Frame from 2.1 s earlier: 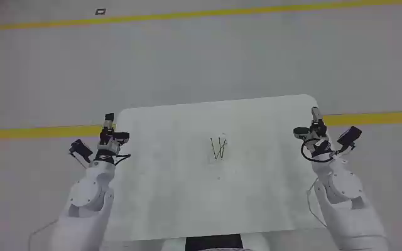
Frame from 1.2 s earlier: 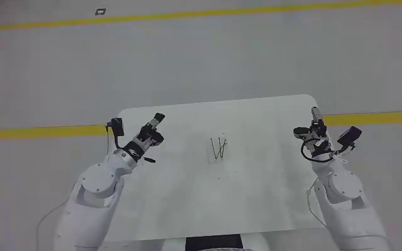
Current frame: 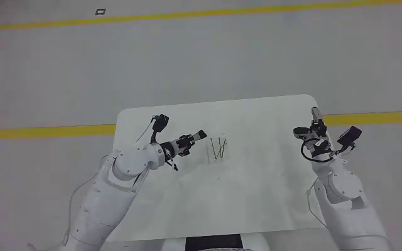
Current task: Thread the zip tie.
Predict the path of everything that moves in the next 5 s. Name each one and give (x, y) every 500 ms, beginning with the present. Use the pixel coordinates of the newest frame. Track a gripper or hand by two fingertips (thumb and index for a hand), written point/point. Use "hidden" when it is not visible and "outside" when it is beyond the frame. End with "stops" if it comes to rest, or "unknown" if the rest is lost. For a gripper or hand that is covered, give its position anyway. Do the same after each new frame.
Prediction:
robot's left gripper: (185, 147)/(204, 133) (196, 146)/(221, 139) (198, 150)/(227, 150) (190, 140)/(222, 146) (192, 140)/(224, 148) (201, 144)/(232, 146) stops

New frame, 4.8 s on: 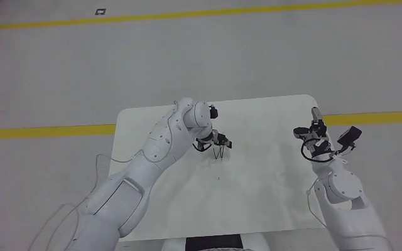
robot's left gripper: (200, 145)/(232, 145) (199, 144)/(231, 143) (206, 144)/(227, 144) (209, 146)/(221, 146) (211, 147)/(219, 147) (211, 147)/(217, 147) (212, 146)/(219, 146) stops

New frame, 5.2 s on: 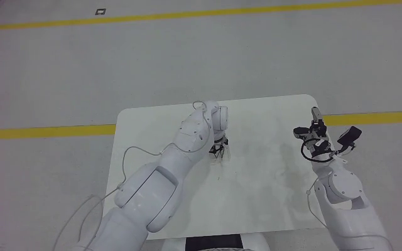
black zip tie: (220, 148) (220, 148) (220, 148) (221, 149) (222, 148) (222, 147) (222, 146) (219, 144) (216, 144) (213, 144) (206, 143)
robot's left gripper: (214, 148)/(220, 148) (215, 147)/(222, 148) (215, 148)/(221, 148) (214, 149)/(221, 149) (215, 149)/(220, 150) (217, 148)/(217, 148) (218, 145)/(218, 145) (217, 141)/(218, 141) (217, 145)/(217, 145) (216, 145)/(216, 145) (206, 149)/(206, 149)

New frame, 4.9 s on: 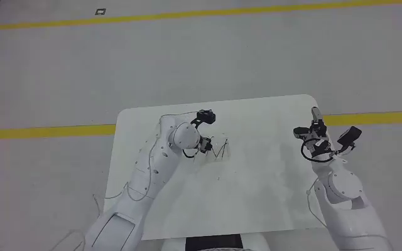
black zip tie: (208, 142) (200, 149) (199, 148) (194, 147) (189, 150) stops
robot's left gripper: (208, 147)/(208, 147) (201, 154)/(201, 154) (200, 153)/(200, 153) (195, 149)/(195, 150) (192, 153)/(192, 153) stops
robot's right gripper: (316, 106)/(299, 129) (316, 106)/(299, 129) (316, 106)/(299, 129) (316, 106)/(299, 129) (308, 108)/(293, 130) (260, 123)/(261, 143) (244, 132)/(251, 150) (226, 141)/(237, 157) stops

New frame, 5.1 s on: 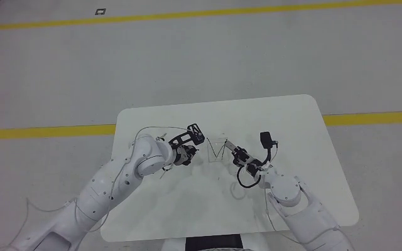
black zip tie: (188, 151) (188, 151) (190, 154) (192, 157) (193, 158) stops
robot's left gripper: (192, 153)/(192, 153) (192, 153)/(192, 153) (192, 153)/(192, 153) (194, 158)/(194, 159) (194, 159)/(195, 159) (194, 159)/(195, 159) (194, 159)/(195, 159) (194, 159)/(195, 159) (194, 159)/(195, 159) (194, 159)/(195, 159) (192, 153)/(197, 165)
robot's right gripper: (225, 141)/(237, 157) (220, 149)/(224, 175) (219, 148)/(221, 176) (215, 148)/(214, 179) (212, 148)/(211, 179) (206, 150)/(206, 170) (202, 153)/(202, 163) (202, 155)/(202, 159) stops

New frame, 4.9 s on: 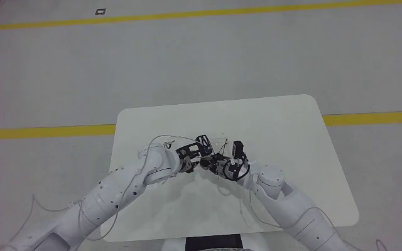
black zip tie: (194, 158) (202, 153) (207, 151) (209, 152) (211, 152) (212, 156) (209, 163) (207, 167) (208, 171) (204, 174) (200, 178)
robot's left gripper: (194, 157)/(195, 161) (187, 143)/(199, 175) (181, 140)/(197, 171) (179, 147)/(197, 171) (177, 144)/(197, 161) (187, 152)/(202, 161) (188, 156)/(201, 160) (186, 161)/(197, 160) (186, 166)/(189, 158) (189, 176)/(188, 166) (195, 182)/(190, 169)
robot's right gripper: (201, 157)/(201, 157) (206, 154)/(206, 154) (210, 151)/(210, 151) (211, 152)/(211, 152) (215, 152)/(215, 152) (212, 158)/(212, 159) (215, 163)/(215, 163) (214, 168)/(214, 168) (219, 172)/(219, 173) (213, 175)/(213, 175) (209, 180)/(209, 180)

